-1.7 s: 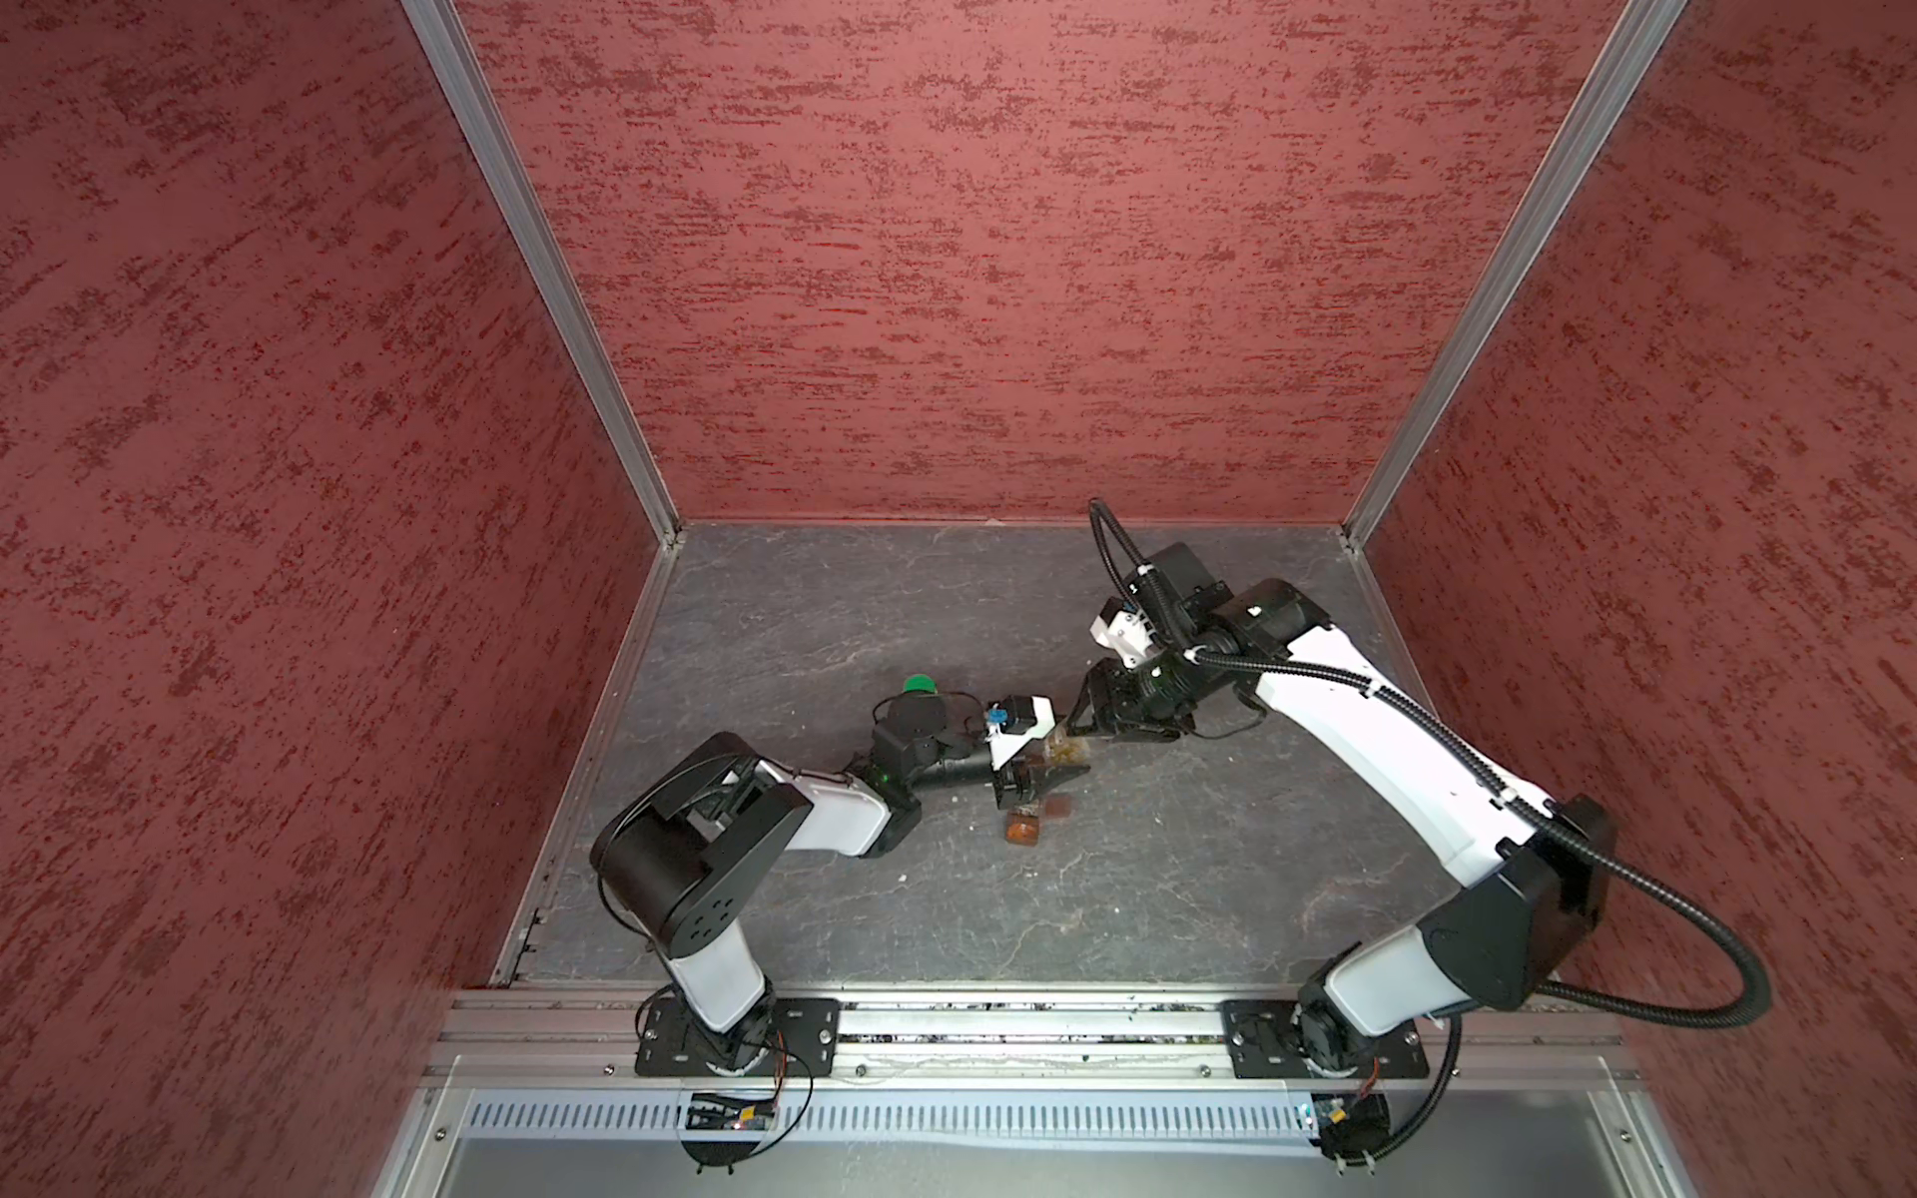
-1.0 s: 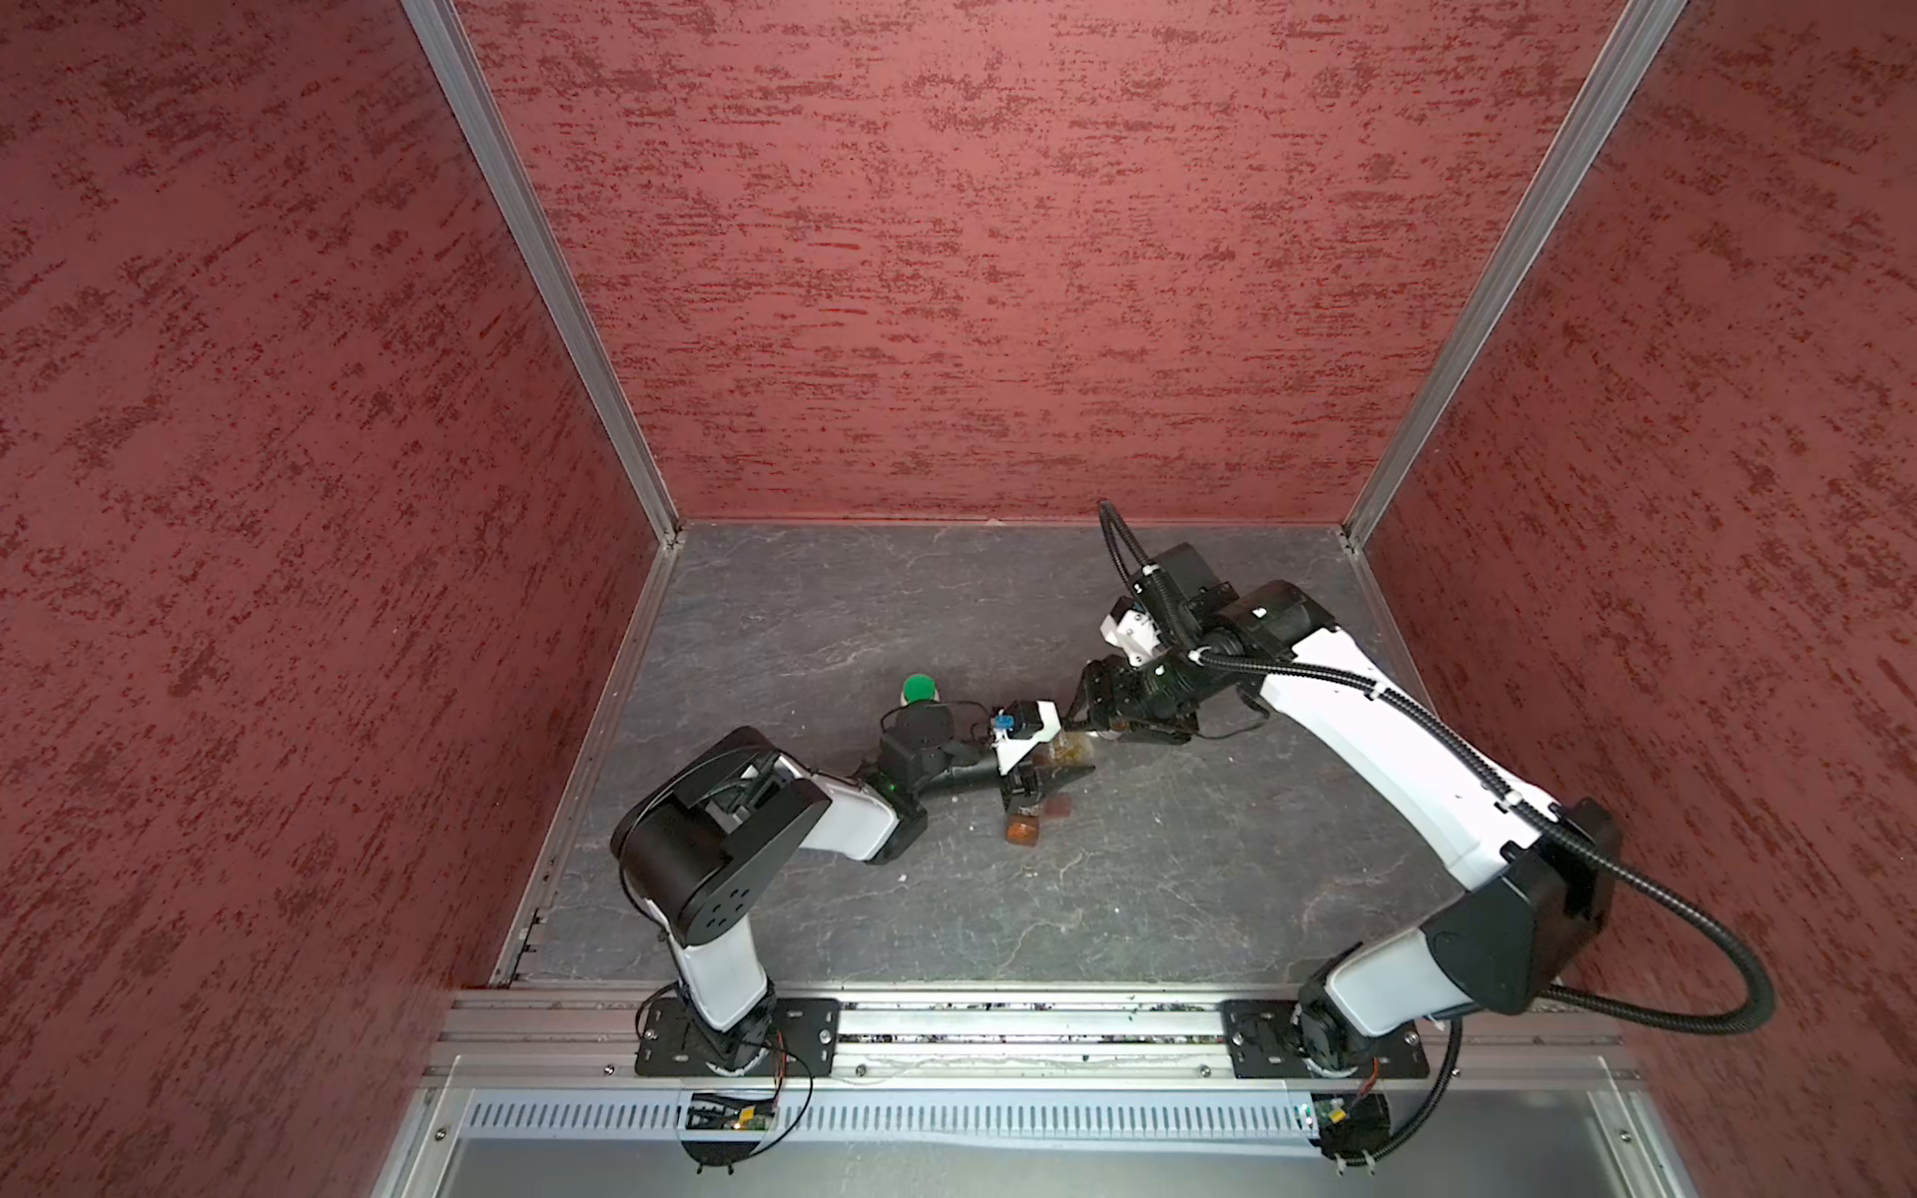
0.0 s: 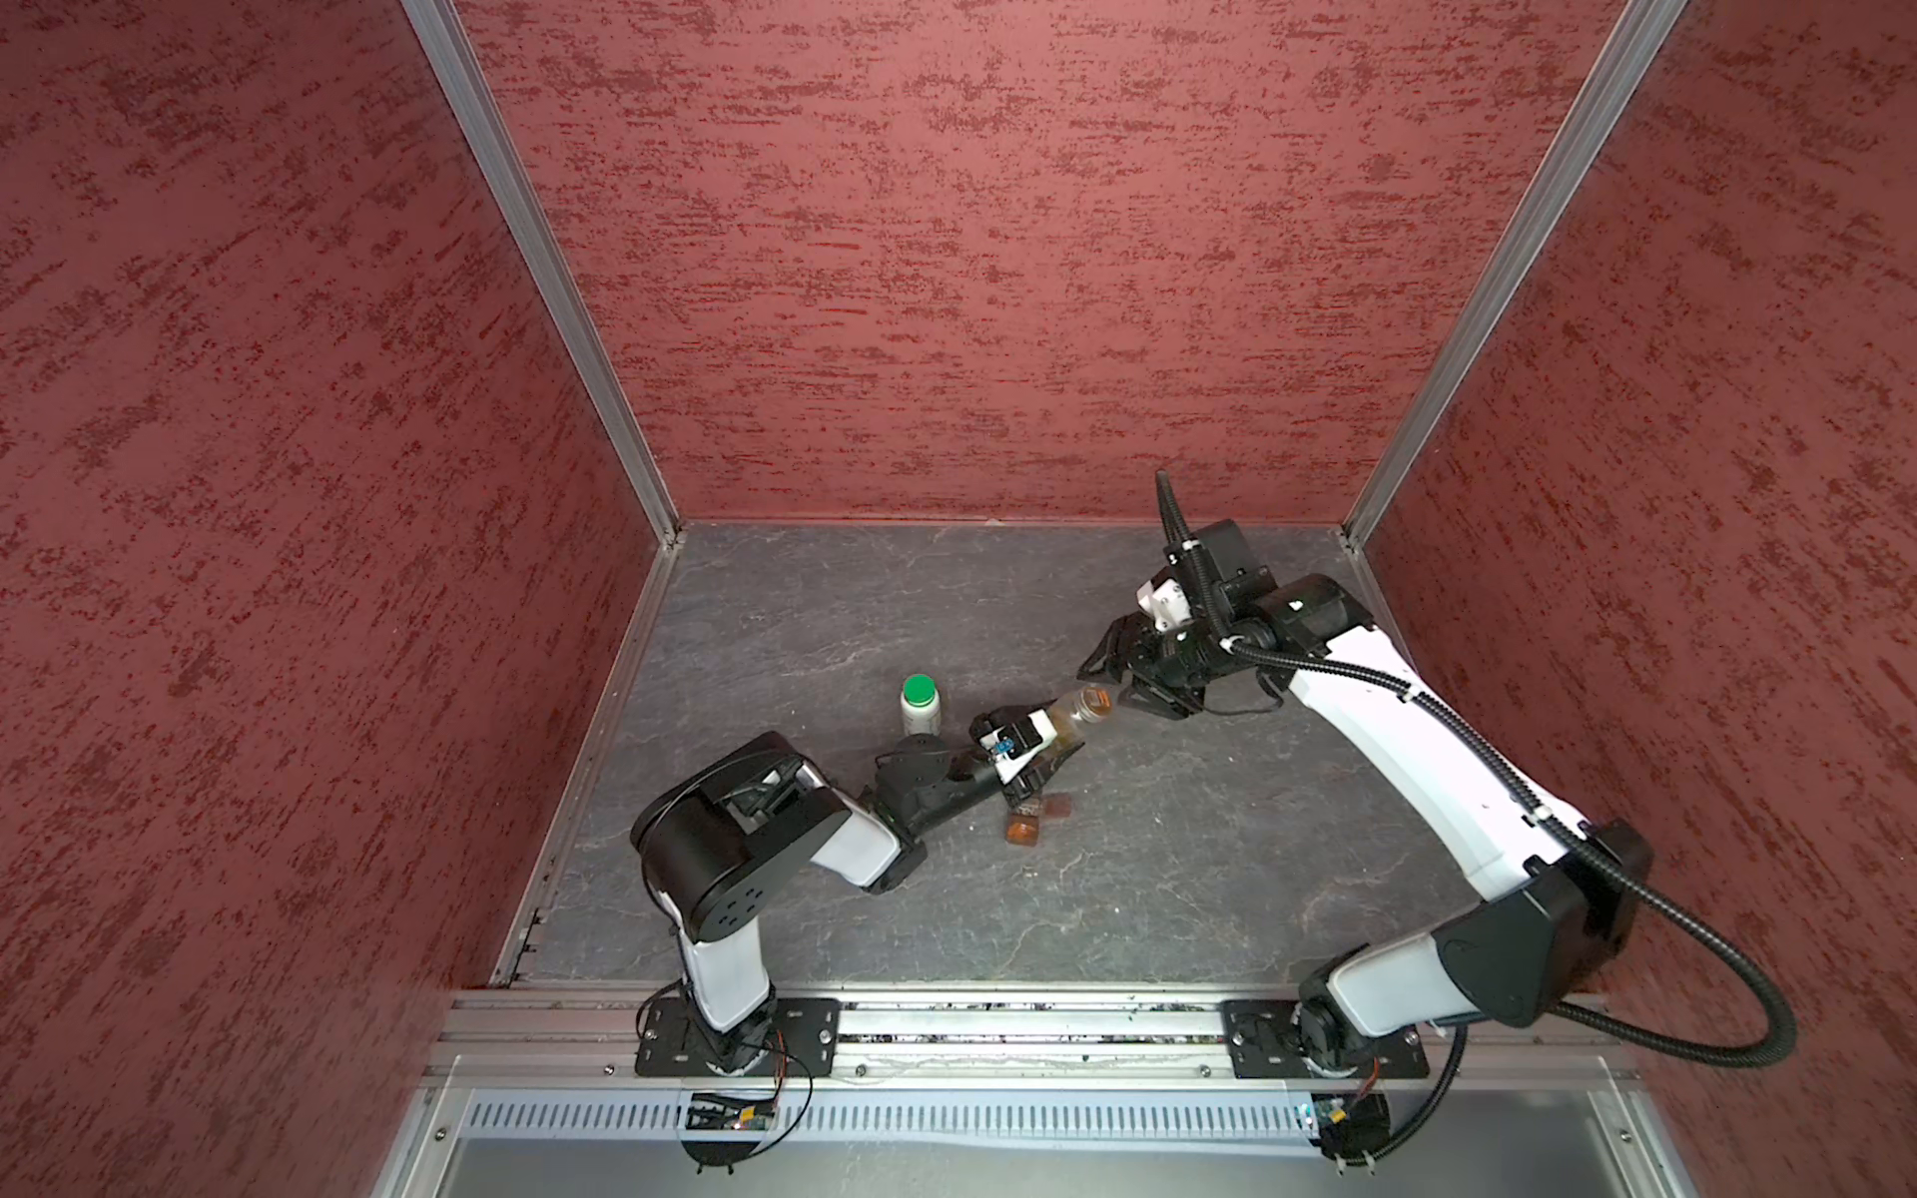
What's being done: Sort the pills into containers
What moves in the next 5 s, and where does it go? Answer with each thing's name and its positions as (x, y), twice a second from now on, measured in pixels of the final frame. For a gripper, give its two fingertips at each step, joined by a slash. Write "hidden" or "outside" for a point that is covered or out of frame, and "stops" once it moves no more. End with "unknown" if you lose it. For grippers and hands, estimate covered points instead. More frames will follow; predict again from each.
clear pill bottle: (1072, 716) (1070, 718) (1068, 723) (1062, 744) (1060, 761) (1066, 767) (1075, 710) (1078, 705) (1074, 708) (1069, 713) (1067, 723)
orange bottle cap: (1099, 701) (1099, 703) (1098, 707) (1094, 724) (1096, 746) (1099, 749) (1102, 698) (1110, 690) (1107, 693) (1102, 698) (1100, 707)
robot's left gripper: (1059, 705)/(1080, 741) (1057, 708)/(1078, 744) (1058, 709)/(1079, 744) (1067, 729)/(1079, 769) (1076, 743)/(1083, 784) (1081, 751)/(1088, 793) (1063, 698)/(1084, 734) (1066, 686)/(1088, 720) (1068, 688)/(1090, 722) (1070, 690)/(1092, 725) (1077, 708)/(1091, 750)
robot's right gripper: (1082, 673)/(1119, 697) (1077, 684)/(1109, 704) (1078, 695)/(1104, 709) (1081, 718)/(1107, 719) (1094, 739)/(1116, 730) (1091, 741)/(1132, 722) (1116, 656)/(1159, 665) (1107, 679)/(1150, 697) (1092, 682)/(1129, 699) (1096, 692)/(1121, 702) (1095, 717)/(1117, 708)

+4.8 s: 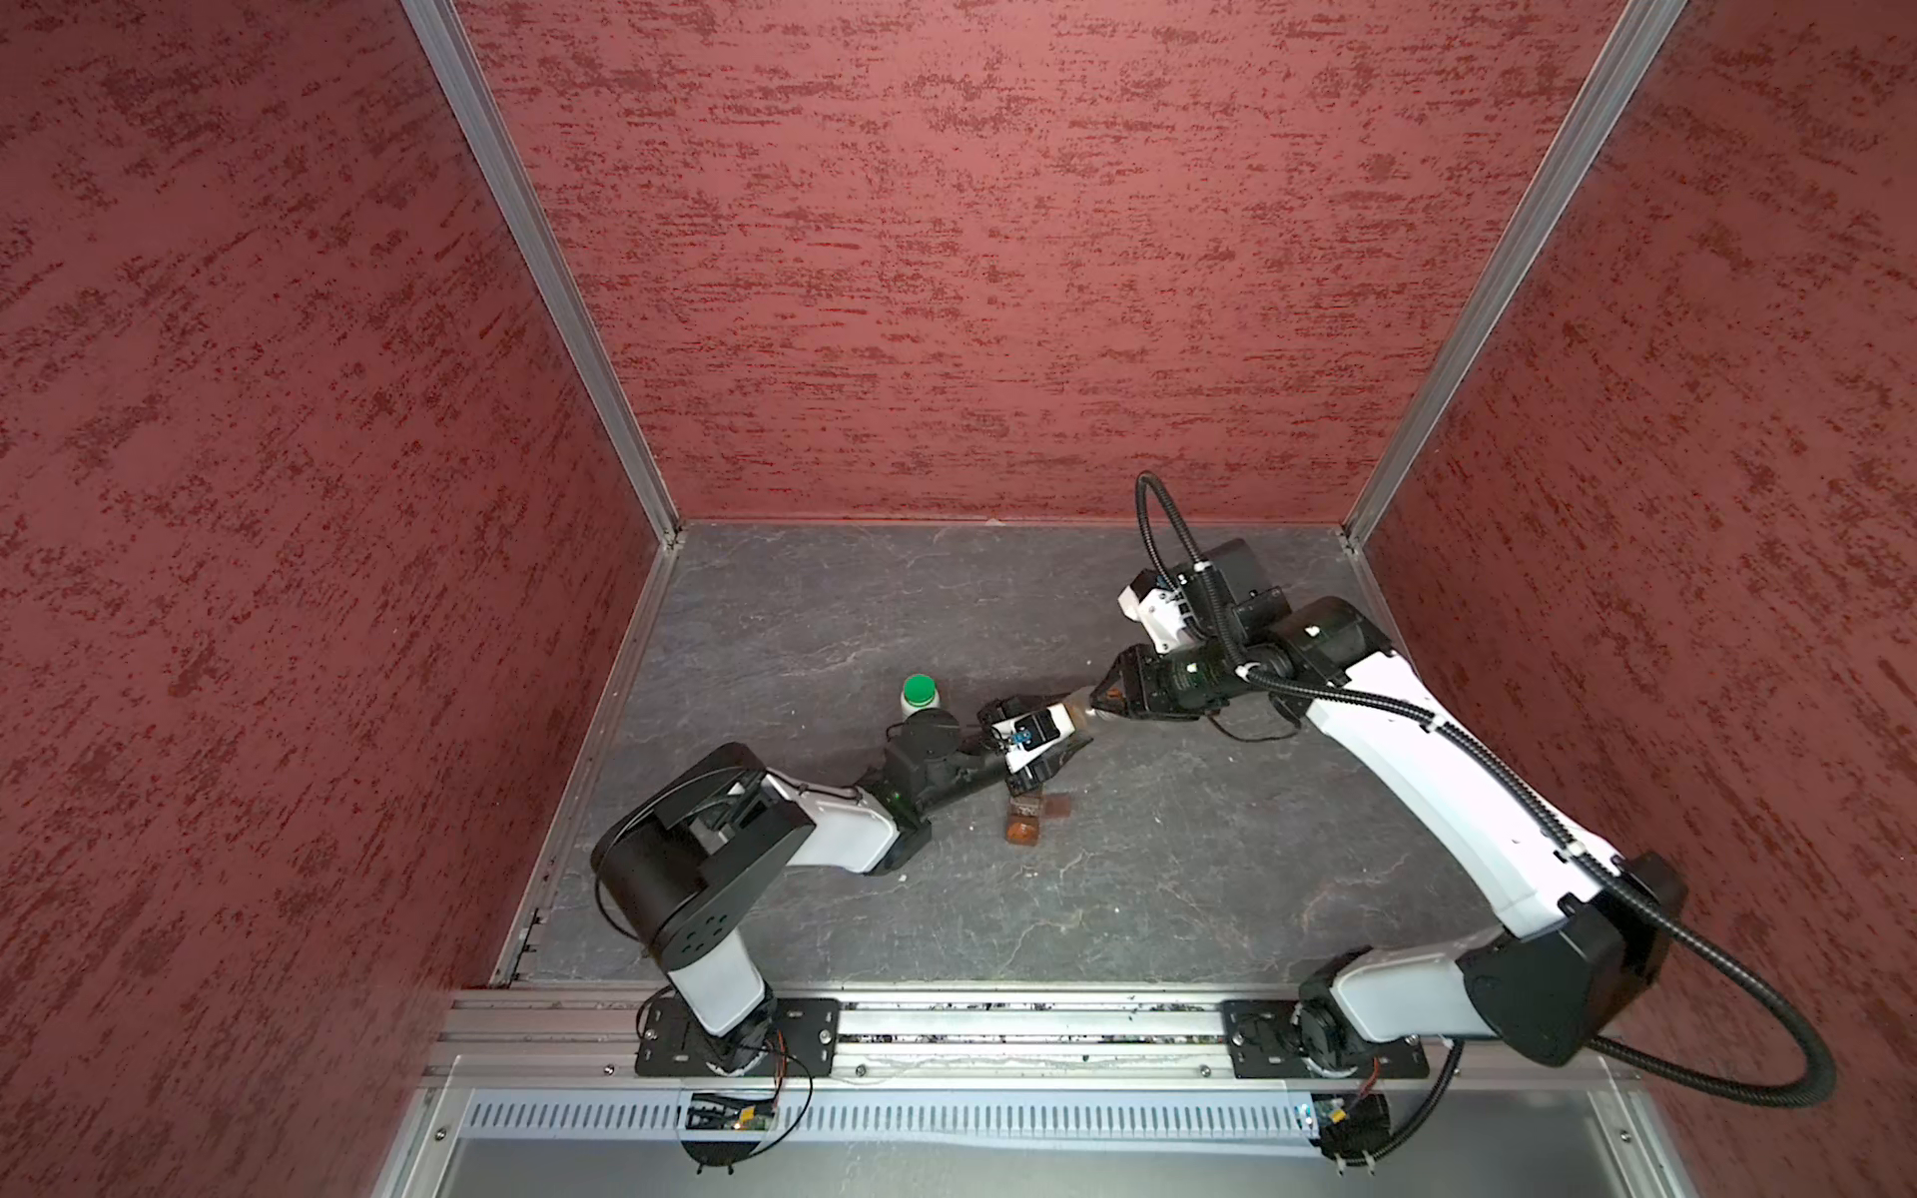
robot's left gripper: (1072, 699)/(1090, 737) (1079, 727)/(1090, 769) (1086, 736)/(1095, 780) (1079, 721)/(1092, 761) (1069, 683)/(1091, 717) (1077, 683)/(1099, 716) (1078, 685)/(1100, 719) (1078, 686)/(1099, 719) (1079, 687)/(1100, 720) (1077, 724)/(1094, 765) (1074, 733)/(1088, 775)
robot's right gripper: (1092, 703)/(1117, 704) (1096, 739)/(1116, 724) (1086, 745)/(1113, 721) (1098, 676)/(1145, 659) (1109, 686)/(1147, 703) (1103, 684)/(1140, 705) (1109, 684)/(1139, 702) (1108, 685)/(1135, 701) (1107, 688)/(1131, 703) (1106, 730)/(1126, 725) (1104, 749)/(1119, 730)

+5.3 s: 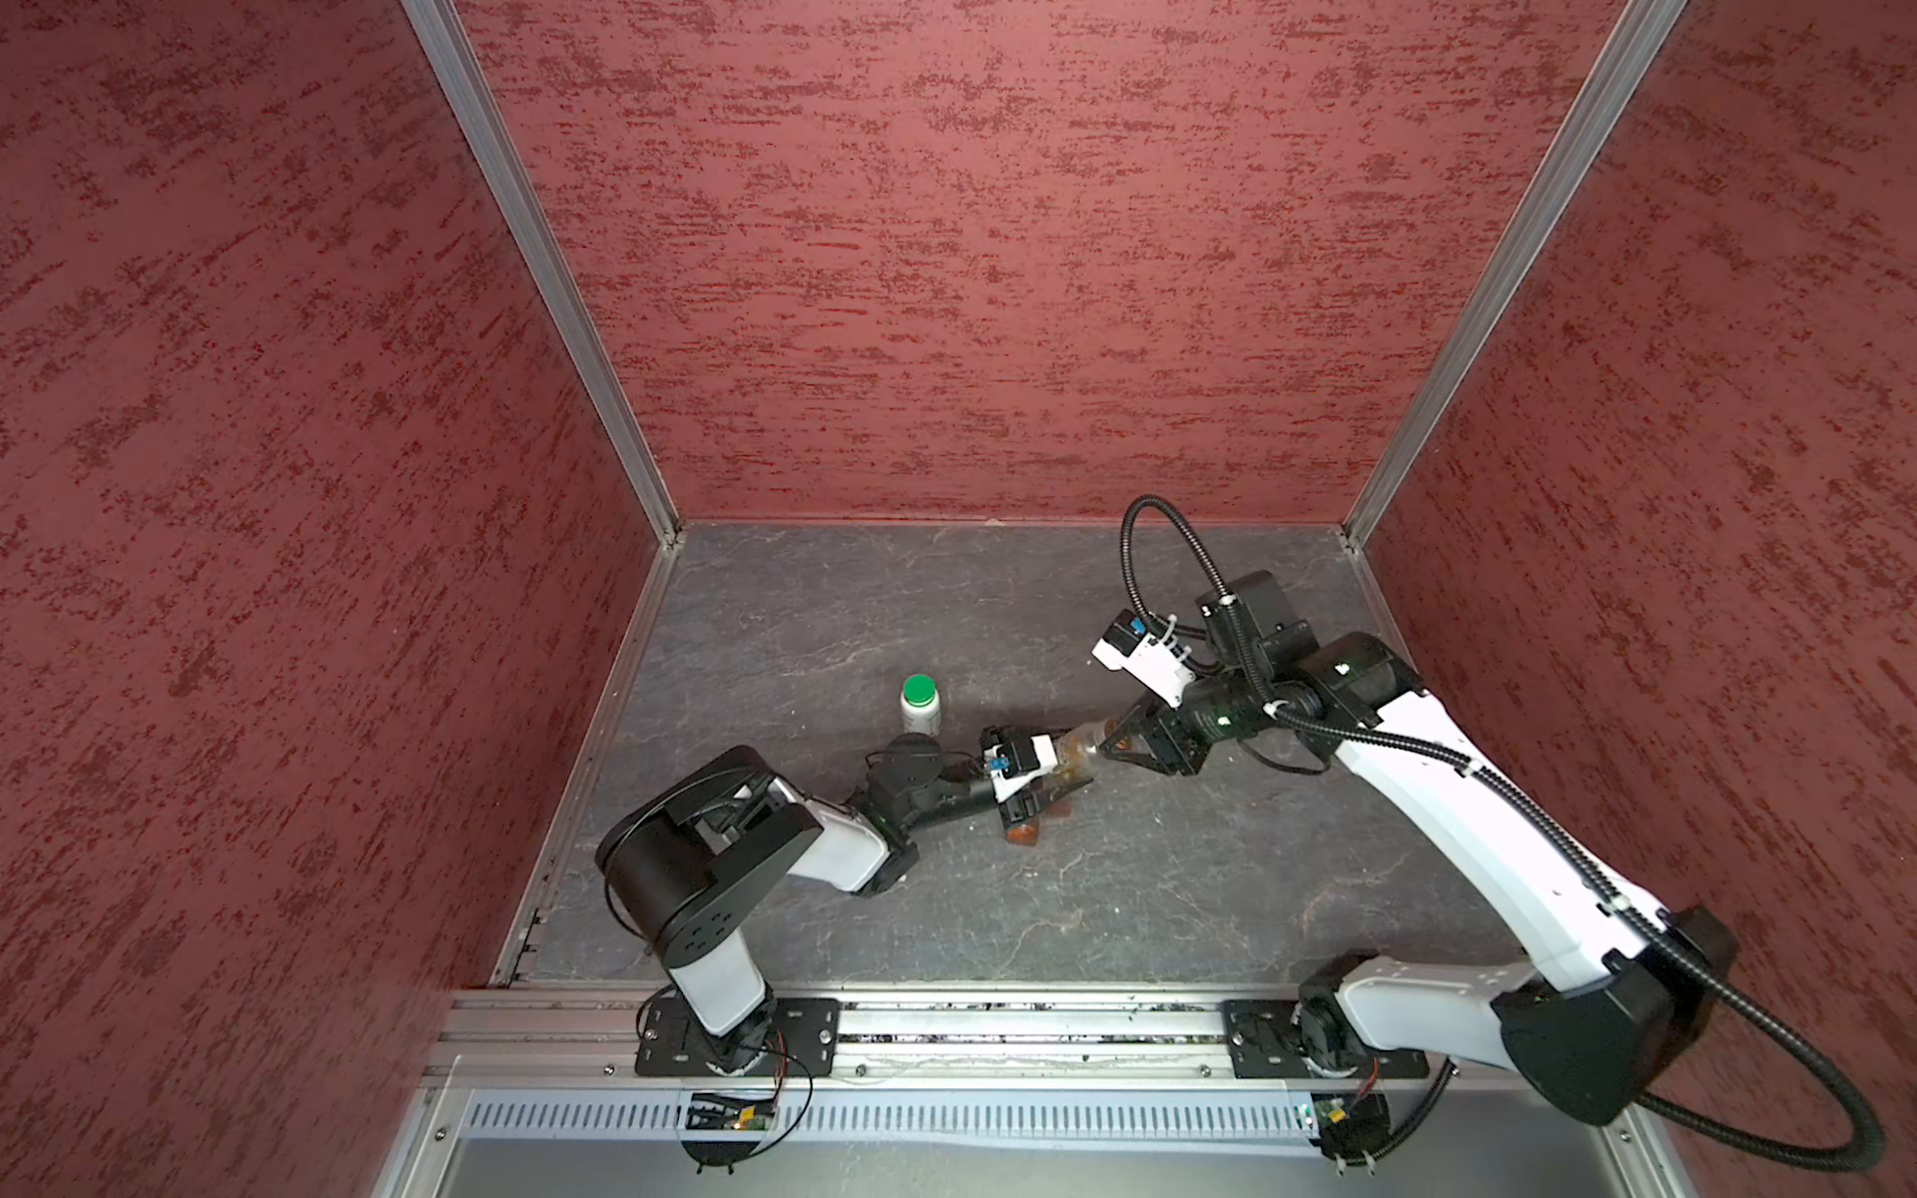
clear pill bottle: (1069, 749) (1072, 746) (1072, 745) (1075, 731) (1079, 704) (1072, 698) (1072, 698) (1072, 698) (1071, 706) (1064, 736) (1053, 744)
orange bottle cap: (1111, 734) (1111, 734) (1110, 732) (1109, 717) (1110, 691) (1105, 683) (1105, 683) (1106, 683) (1108, 691) (1114, 719) (1134, 706)
robot's left gripper: (1075, 734)/(1089, 776) (1081, 730)/(1095, 771) (1079, 728)/(1093, 769) (1074, 726)/(1089, 765) (1064, 683)/(1085, 718) (1068, 681)/(1089, 715) (1068, 680)/(1089, 715) (1070, 682)/(1091, 716) (1071, 685)/(1092, 720) (1068, 722)/(1087, 760) (1044, 729)/(1063, 767)
robot's right gripper: (1105, 750)/(1119, 729) (1110, 747)/(1124, 725) (1106, 752)/(1128, 719) (1114, 689)/(1163, 662) (1108, 661)/(1150, 681) (1097, 675)/(1130, 699) (1100, 677)/(1125, 695) (1099, 677)/(1125, 697) (1100, 685)/(1124, 699) (1110, 728)/(1128, 715) (1130, 708)/(1151, 693)

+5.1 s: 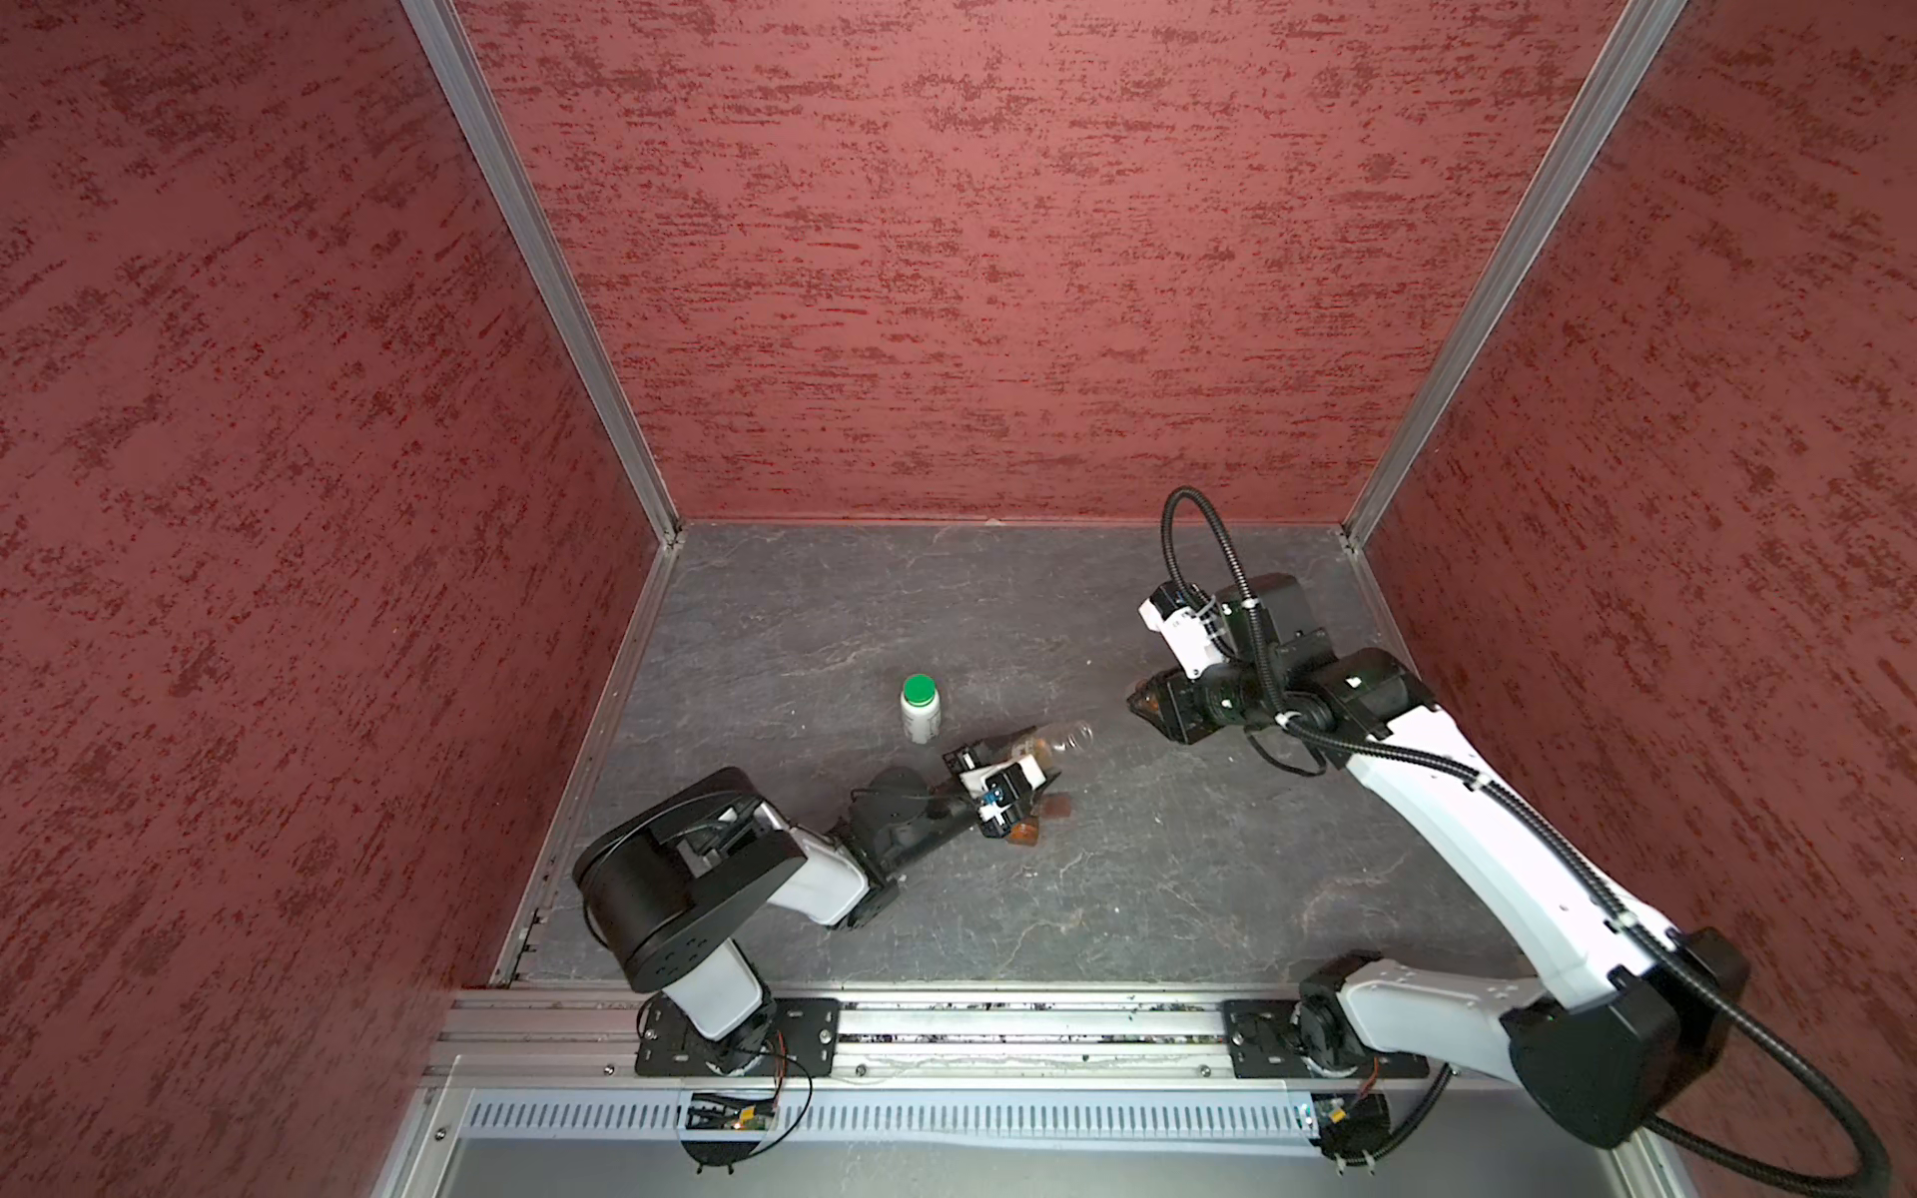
clear pill bottle: (1051, 746) (1038, 746) (1030, 747) (1033, 754) (1021, 771) (981, 797) (981, 785) (991, 764) (1004, 759) (1000, 716) (984, 749)
orange bottle cap: (1138, 704) hidden hidden hidden (1168, 770) stops
robot's left gripper: (1036, 732)/(1056, 769) (1013, 732)/(1037, 769) (1012, 735)/(1036, 773) (1013, 738)/(1037, 775) (1012, 781)/(1038, 820) (957, 812)/(987, 842) (954, 817)/(982, 845) (968, 773)/(993, 802) (971, 808)/(996, 837) (975, 717)/(997, 748) (948, 759)/(964, 794)
robot's right gripper: (1132, 704)/(1156, 693) (1149, 761)/(1178, 763) (1154, 768)/(1182, 771) (1147, 768)/(1192, 772) (1121, 691)/(1162, 701) (1082, 716)/(1109, 727) (1075, 720)/(1102, 730) (1077, 724)/(1104, 733) (1078, 727)/(1105, 735) stops

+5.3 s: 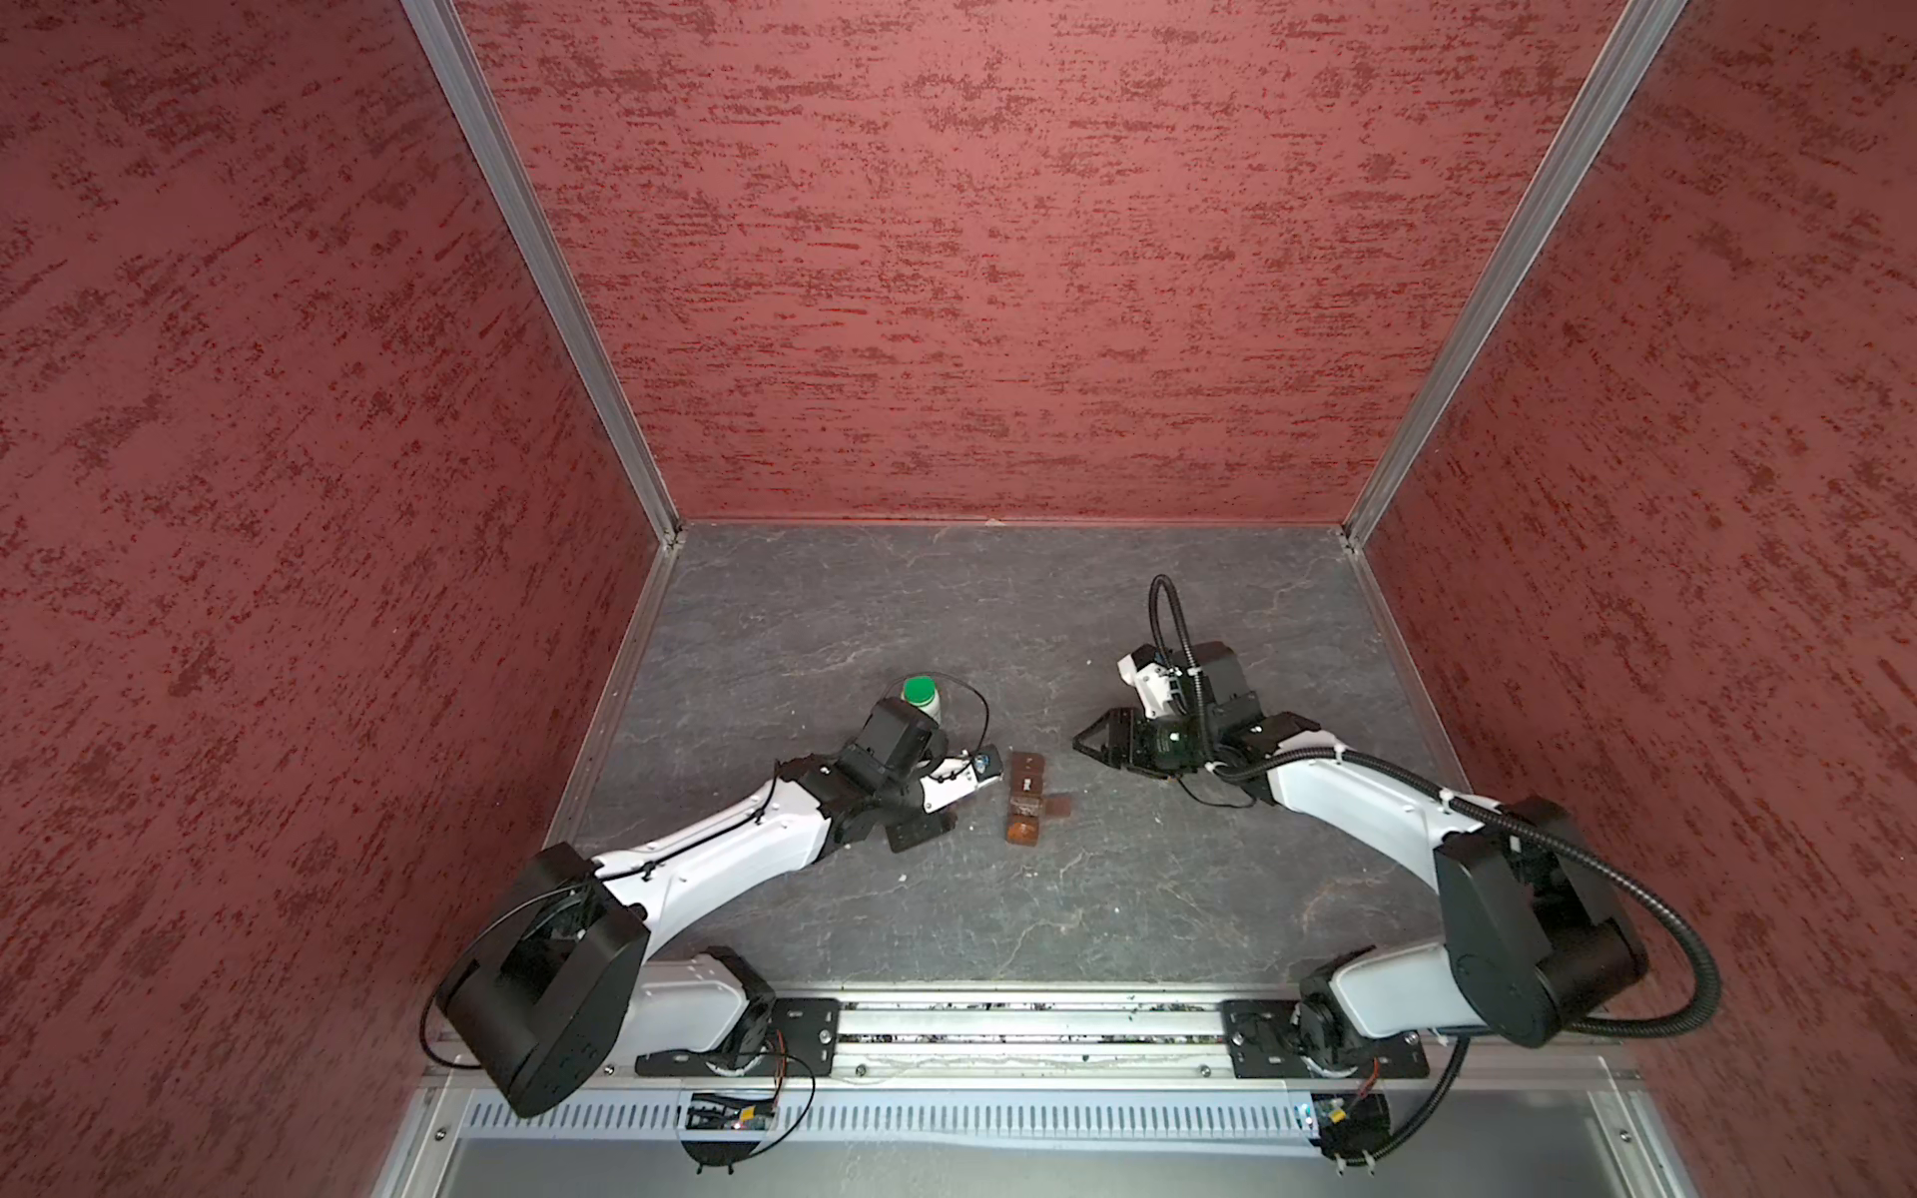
clear pill bottle: (977, 767) (996, 773) (1005, 776) (1011, 778) (1014, 777) (1019, 776) (1027, 779) (1033, 783) (1039, 786) stops
robot's left gripper: (941, 781)/(952, 819) (953, 790)/(960, 829) (961, 786)/(965, 825) (968, 784)/(970, 824) (969, 783)/(970, 823) (973, 776)/(972, 815) stops
robot's right gripper: (1074, 744)/(1099, 751) (1078, 759)/(1104, 766) (1079, 759)/(1105, 766) (1076, 766)/(1097, 772) (1063, 792)/(1079, 796) (1061, 805)/(1075, 809) stops

